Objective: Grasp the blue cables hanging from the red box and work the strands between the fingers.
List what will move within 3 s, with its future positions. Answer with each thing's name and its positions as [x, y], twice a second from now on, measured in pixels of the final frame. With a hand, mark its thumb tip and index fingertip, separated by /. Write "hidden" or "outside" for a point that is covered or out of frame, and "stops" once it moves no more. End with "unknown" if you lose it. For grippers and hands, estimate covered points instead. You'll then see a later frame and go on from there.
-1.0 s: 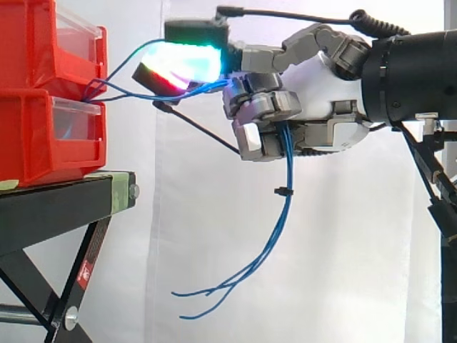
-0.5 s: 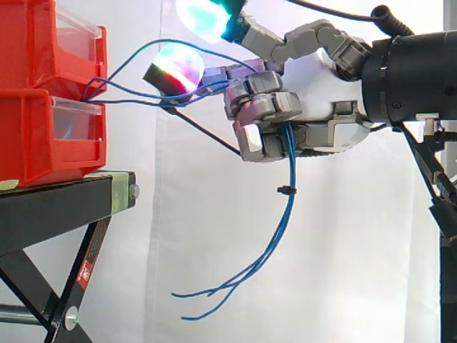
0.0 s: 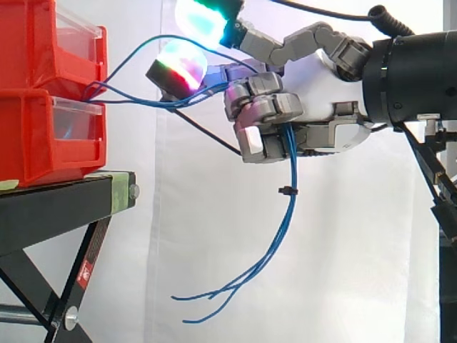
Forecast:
blue cable bundle: [221, 169] [221, 168] [226, 175] [231, 183] [234, 187] stops
robot hand with glowing fingertips: [189, 19]/[177, 57] [180, 31]/[174, 63] [178, 42]/[175, 74] [177, 54]/[175, 87] [177, 60]/[176, 93] stops

